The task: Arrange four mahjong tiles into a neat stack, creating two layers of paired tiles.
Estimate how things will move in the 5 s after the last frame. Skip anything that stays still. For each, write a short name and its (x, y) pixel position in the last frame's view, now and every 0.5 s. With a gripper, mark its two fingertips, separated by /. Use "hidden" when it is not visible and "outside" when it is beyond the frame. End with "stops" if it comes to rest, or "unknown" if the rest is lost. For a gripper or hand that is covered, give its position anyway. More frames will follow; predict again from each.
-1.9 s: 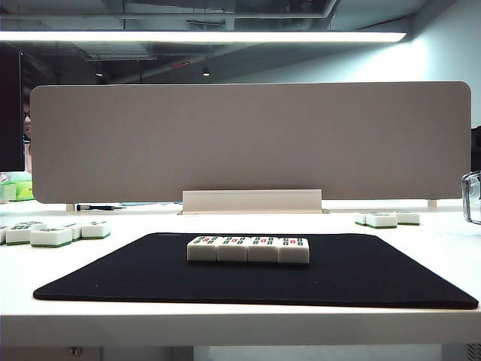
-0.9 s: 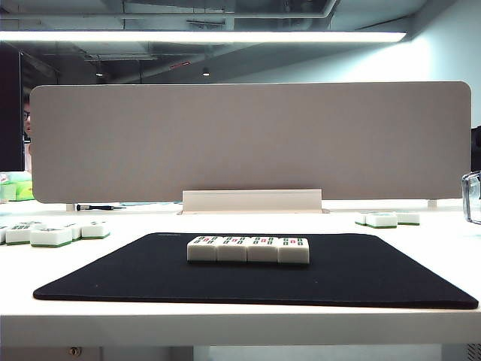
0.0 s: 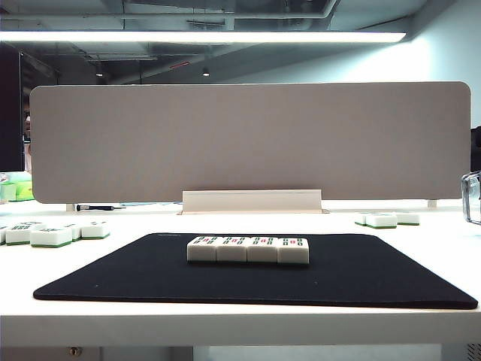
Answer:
white and green mahjong tile: (204, 249) (204, 249) (204, 249) (204, 249) (204, 249) (204, 249) (204, 249) (204, 249) (204, 249) (204, 248) (212, 218)
robot's left gripper: outside outside outside (12, 12)/(21, 4) (126, 58)/(133, 52) (166, 113)/(179, 109) (196, 157)/(205, 157) (186, 189)/(187, 193) (210, 228)/(203, 236) (208, 247)/(202, 258) (208, 224)/(206, 229)

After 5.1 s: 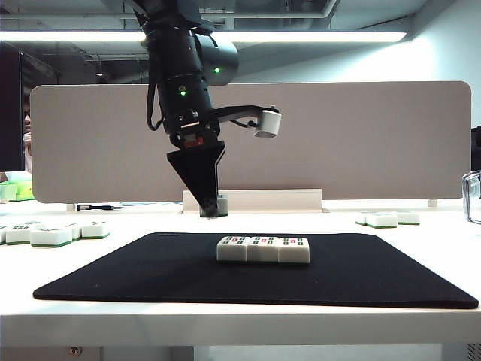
white and green mahjong tile: (214, 206) (233, 215) (231, 226) (230, 231) (232, 231) (234, 232) (232, 231) stops
robot's left gripper: (214, 209)/(213, 213) (235, 217)/(232, 222) (235, 232)/(231, 238) (232, 232)/(228, 239) (233, 232)/(230, 239) (236, 232)/(232, 239) (235, 233)/(231, 239) (231, 233)/(228, 239) (232, 233)/(227, 240) (241, 212)/(243, 220) (291, 225)/(291, 236)

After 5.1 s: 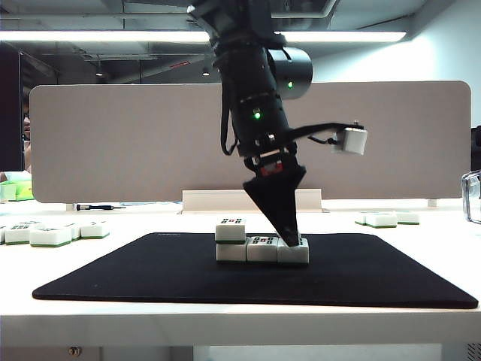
white and green mahjong tile: (293, 251) (286, 236) (273, 216) (264, 225) (263, 231) stops
robot's left gripper: (291, 228)/(292, 240) (293, 247)/(294, 255) (263, 214)/(264, 218) (263, 222)/(264, 228) (266, 210)/(267, 216) (214, 115)/(217, 114) (150, 34)/(156, 32) (144, 34)/(150, 32) (150, 20)/(156, 20) (75, 53)/(85, 53) outside

